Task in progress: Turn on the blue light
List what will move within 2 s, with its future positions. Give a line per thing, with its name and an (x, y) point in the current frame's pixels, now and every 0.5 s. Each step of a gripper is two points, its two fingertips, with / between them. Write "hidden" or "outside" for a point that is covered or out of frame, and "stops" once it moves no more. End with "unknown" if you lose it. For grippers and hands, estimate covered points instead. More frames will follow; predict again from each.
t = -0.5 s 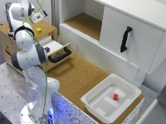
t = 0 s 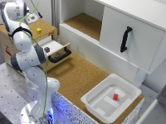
gripper: (24, 24)/(15, 28) (19, 24)/(10, 28) (16, 24)/(9, 27) (15, 25)/(12, 26) (14, 28)/(14, 28)

